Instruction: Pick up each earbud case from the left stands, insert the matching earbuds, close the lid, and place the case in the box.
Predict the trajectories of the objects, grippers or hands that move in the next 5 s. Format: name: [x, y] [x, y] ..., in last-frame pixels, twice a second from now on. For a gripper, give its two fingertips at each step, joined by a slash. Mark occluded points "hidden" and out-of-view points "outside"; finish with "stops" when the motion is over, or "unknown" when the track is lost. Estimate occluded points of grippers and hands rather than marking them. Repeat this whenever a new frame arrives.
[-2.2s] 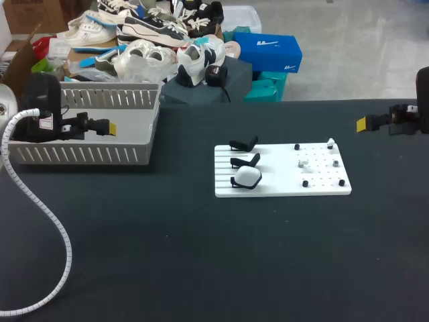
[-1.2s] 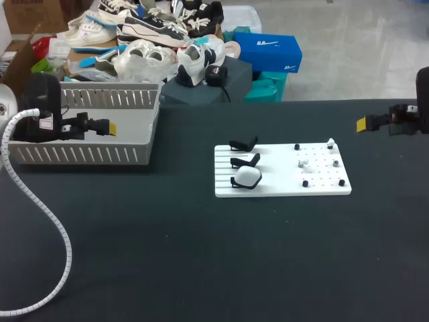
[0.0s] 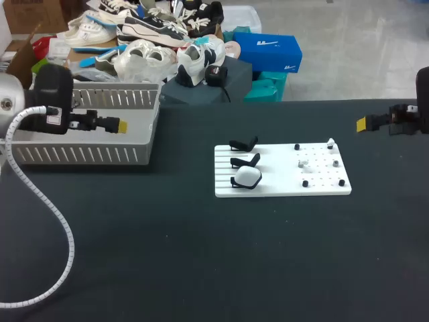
robot's left gripper: [95, 125]/[124, 128] [126, 116]/[145, 134] [165, 123]/[168, 152] [195, 138]/[193, 166] [210, 150]/[210, 172] [222, 162]/[222, 175] [229, 164]/[229, 180] [236, 166]/[237, 182] [239, 168]/[241, 183] [243, 171]/[244, 184] [245, 172]/[246, 183]

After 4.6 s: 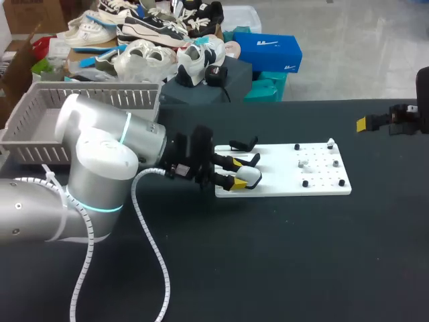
white earbud case: [248, 176] [244, 169] [241, 162] [239, 158] [240, 160] [240, 162] [247, 163] [256, 163] [266, 164] [270, 164] [270, 164]
robot's left gripper: [244, 171]/[245, 184] [245, 173]/[246, 181] [241, 168]/[242, 176] [240, 158]/[238, 166] [239, 163]/[238, 172] [239, 163]/[238, 172] [250, 166]/[250, 176] [264, 164]/[264, 174] [269, 161]/[269, 171] stops
robot's right gripper: [361, 126]/[390, 129] [361, 126]/[390, 129] [361, 126]/[390, 129] [361, 126]/[390, 129] [361, 126]/[390, 129] [361, 126]/[390, 129] [361, 126]/[390, 129] [356, 129]/[386, 128] [328, 143]/[356, 134] [305, 166]/[333, 156] [285, 172]/[314, 162]

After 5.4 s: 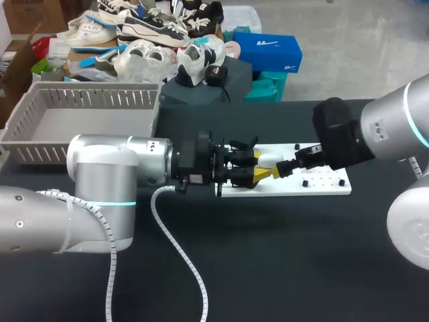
robot's right gripper: [276, 173]/[306, 164] [275, 171]/[305, 163] [275, 169]/[305, 161] [275, 168]/[306, 160] [276, 159]/[307, 150] [294, 140]/[327, 129] [327, 144]/[363, 127] [324, 144]/[355, 128] [327, 143]/[341, 137] stops

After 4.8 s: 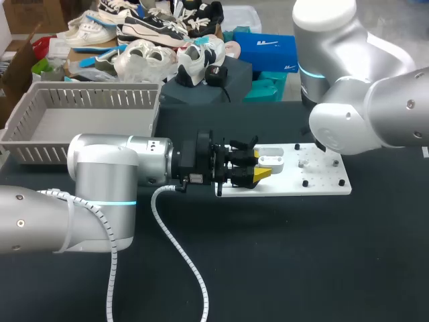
white earbud: hidden hidden hidden hidden hidden hidden hidden [292, 141] [284, 143] [290, 148] [288, 152]
robot's right gripper: [327, 147]/[341, 140] [328, 145]/[340, 139] [328, 145]/[339, 140] [330, 144]/[337, 141] [332, 143]/[337, 140] [331, 127]/[337, 124] [315, 120]/[321, 116] [289, 145]/[296, 142] [282, 147]/[289, 144] [286, 152]/[294, 150] [285, 162]/[293, 161]

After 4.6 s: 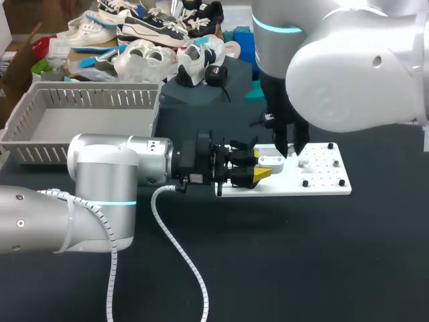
white earbud: [291, 150] [287, 153] [283, 156] [279, 158] [277, 156] [276, 153] [274, 152] [274, 153] [276, 154] [277, 156] [277, 158]
robot's right gripper: [290, 154]/[297, 152] [283, 161]/[291, 161] [283, 161]/[291, 161] [282, 161]/[290, 162] [276, 157]/[283, 159] [275, 155]/[282, 157] [274, 153]/[281, 156] [274, 154]/[281, 157] [276, 155]/[283, 158] [277, 156]/[283, 158] [276, 157]/[286, 160]

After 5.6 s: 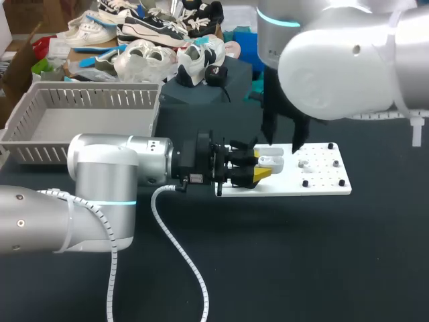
white earbud case: [270, 161] [269, 161] [258, 161] stops
white earbud: [278, 159] [277, 159] [265, 160] stops
white earbud: [304, 162] [304, 162] [304, 162] [304, 162] [304, 162] [304, 162] [304, 162] [304, 162] [304, 162] [305, 160] [310, 151]
robot's left gripper: [270, 161]/[270, 170] [269, 161]/[270, 170] [258, 161]/[258, 171] stops
robot's right gripper: [275, 143]/[294, 150] [299, 138]/[334, 152] [305, 143]/[332, 155] [299, 151]/[319, 158] [302, 156]/[319, 163] [304, 158]/[318, 164] [302, 158]/[315, 163] [302, 160]/[313, 165] [304, 160]/[310, 163] [304, 159]/[310, 161] [310, 150]/[316, 152]

